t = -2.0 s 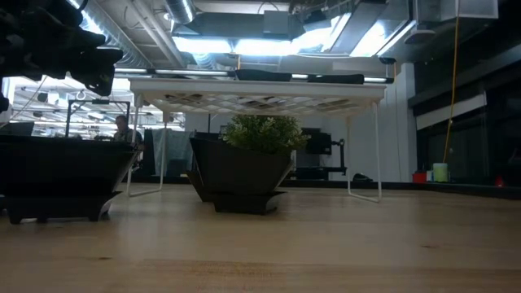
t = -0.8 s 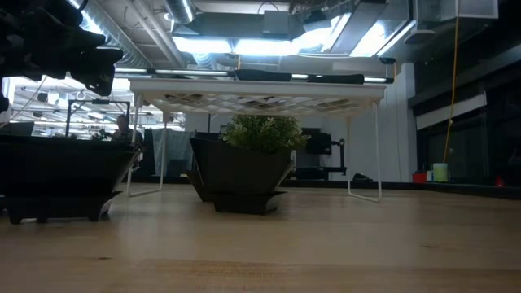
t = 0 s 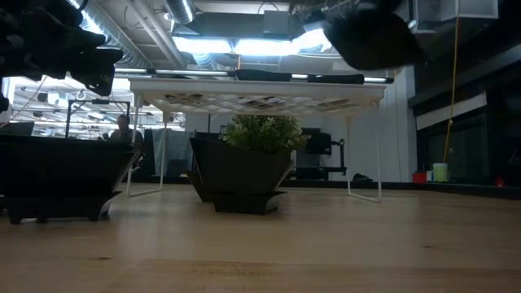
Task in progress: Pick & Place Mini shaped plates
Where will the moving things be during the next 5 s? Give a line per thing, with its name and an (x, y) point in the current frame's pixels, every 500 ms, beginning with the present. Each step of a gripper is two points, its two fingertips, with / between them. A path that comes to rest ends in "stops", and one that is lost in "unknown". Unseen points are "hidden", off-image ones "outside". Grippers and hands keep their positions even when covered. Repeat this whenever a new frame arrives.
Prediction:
round black mini pot: (374, 39) (309, 12) (319, 16) (335, 48) (342, 67) (337, 69) (336, 75) (336, 82) stops
robot's right gripper: (370, 12)/(370, 12) outside outside (348, 37)/(348, 37) (331, 45)/(331, 46) (330, 48)/(331, 49) (330, 48)/(336, 51) (329, 51)/(336, 54) (336, 39)/(339, 41) (335, 12)/(334, 12) (311, 40)/(308, 36)

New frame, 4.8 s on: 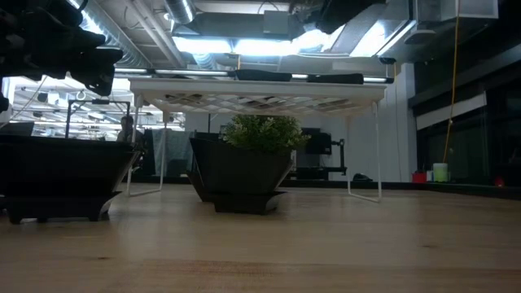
hexagonal black mini pot: (241, 168) (241, 168) (241, 168) (241, 168) (241, 168) (240, 166) (236, 132) (229, 64) (223, 17) (233, 27) (248, 50)
robot's right gripper: (316, 22)/(313, 20) (283, 66)/(280, 58) (250, 90)/(248, 81) (218, 123)/(220, 114) (213, 139)/(216, 129) (214, 133)/(215, 133) (215, 92)/(216, 92) (207, 11)/(207, 11) outside outside (252, 32)/(252, 32)

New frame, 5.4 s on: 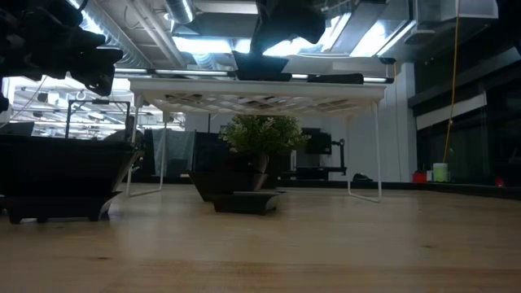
hexagonal black mini pot: (260, 69) (260, 74) (260, 78) stops
robot's right gripper: (251, 47)/(251, 47) (254, 52)/(254, 48) (257, 30)/(256, 23) (295, 19)/(289, 13) (313, 48)/(303, 40) (447, 120)/(434, 118) outside outside outside outside outside

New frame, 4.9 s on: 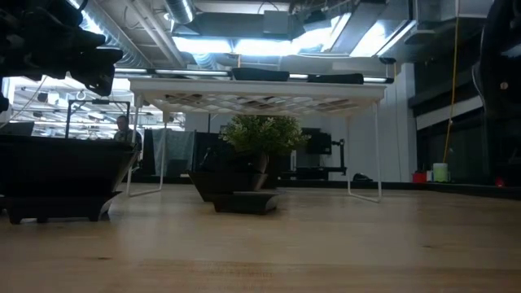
hexagonal black mini pot: hidden hidden (511, 102) (420, 101) (343, 91) (284, 72) (246, 26) (244, 25) (259, 52) (262, 63) (261, 70)
robot's right gripper: outside outside outside (385, 77)/(385, 78) (319, 68)/(319, 68) (267, 46)/(267, 47) outside (247, 17)/(246, 17) (257, 44)/(257, 44) (258, 47)/(256, 47) (264, 50)/(262, 50)

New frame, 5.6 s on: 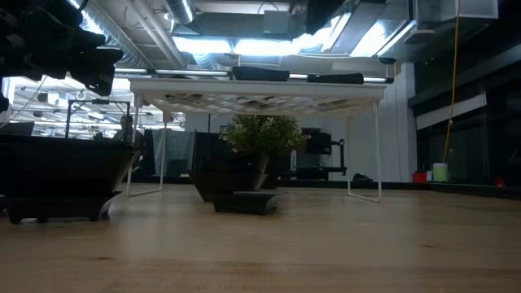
square black mini pot: hidden hidden hidden hidden hidden hidden hidden hidden hidden (422, 65) (350, 36)
robot's right gripper: (313, 21)/(307, 26) outside (468, 10)/(454, 19) outside outside outside outside outside outside (405, 35)/(405, 36) (339, 9)/(339, 10)

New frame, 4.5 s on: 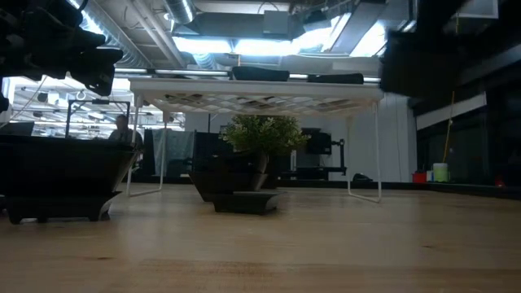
square black mini pot: (422, 65) (350, 36) (277, 8) (221, 1) (184, 8) (185, 40) (186, 54) (190, 58) (189, 62) (188, 72) (186, 82)
robot's right gripper: (405, 35)/(405, 36) (339, 9)/(339, 10) outside outside outside (191, 23)/(191, 23) (188, 33)/(188, 33) (195, 45)/(195, 44) (194, 44)/(194, 43) (194, 43)/(194, 43) (190, 25)/(190, 27)

